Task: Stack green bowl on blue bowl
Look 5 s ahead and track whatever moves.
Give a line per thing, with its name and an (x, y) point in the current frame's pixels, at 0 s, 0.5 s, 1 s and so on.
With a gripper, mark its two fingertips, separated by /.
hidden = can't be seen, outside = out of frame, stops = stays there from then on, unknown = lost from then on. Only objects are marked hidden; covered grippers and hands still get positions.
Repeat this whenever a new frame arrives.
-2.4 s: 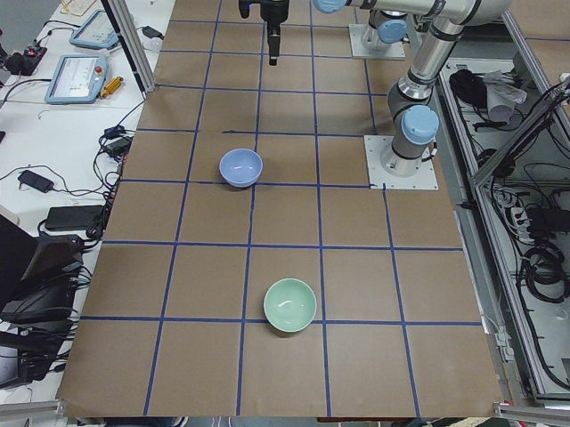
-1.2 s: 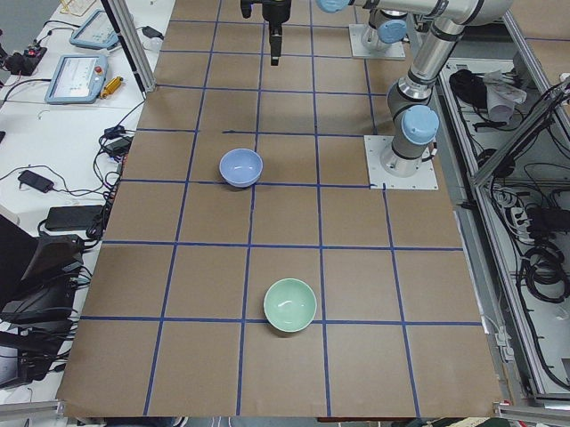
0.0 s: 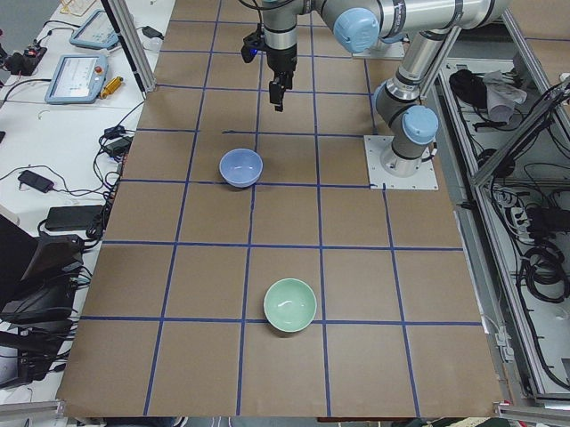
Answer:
robot's left gripper: (280, 112)/(289, 91) (295, 152)/(308, 129) (309, 192)/(329, 171) (320, 224)/(345, 208) (323, 251)/(351, 241) (326, 280)/(356, 273) (322, 296)/(352, 291) (317, 299)/(347, 294) (315, 298)/(344, 294) (311, 303)/(340, 299) (307, 305)/(335, 301)

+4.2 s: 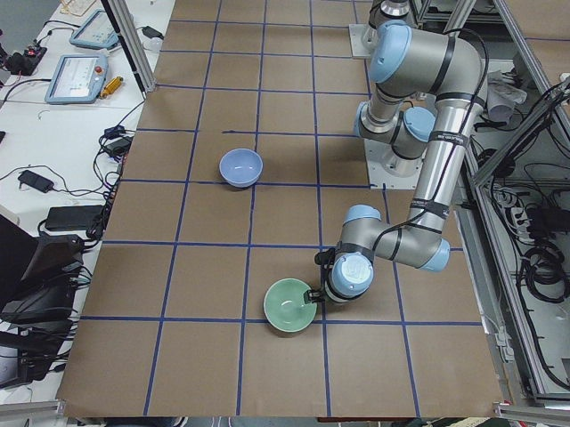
robot's left gripper: (314, 299)/(343, 294) (309, 305)/(338, 301) (306, 304)/(334, 301) (302, 303)/(330, 299) (302, 304)/(328, 300) (303, 304)/(326, 301) (310, 304)/(318, 303) (313, 304)/(314, 303) stops

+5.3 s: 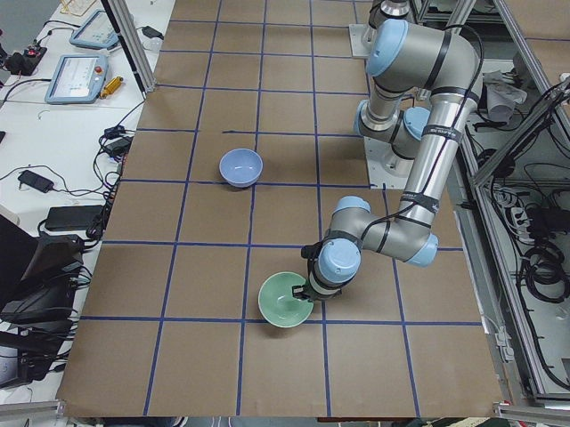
green bowl: (286, 300) (252, 247) (221, 196) (224, 179) (227, 161) (231, 156) (236, 160) (241, 165) stops
robot's left gripper: (310, 298)/(311, 298) (286, 264)/(287, 264) (248, 199)/(249, 200) (238, 155)/(239, 155) (247, 153)/(248, 153) (257, 155)/(258, 155) (261, 158)/(263, 158) (261, 160)/(265, 160) (251, 159)/(272, 158) (246, 142)/(273, 138) (254, 102)/(279, 91)

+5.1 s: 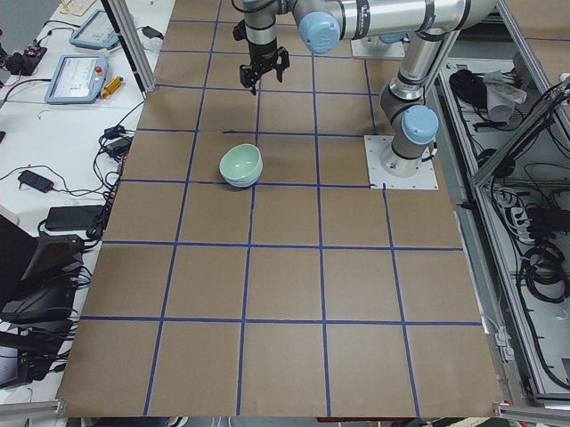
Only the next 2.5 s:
robot's left gripper: (256, 92)/(279, 80) (261, 81)/(275, 64) (267, 72)/(272, 55) (269, 65)/(271, 48) (270, 62)/(272, 43) (270, 61)/(272, 42)

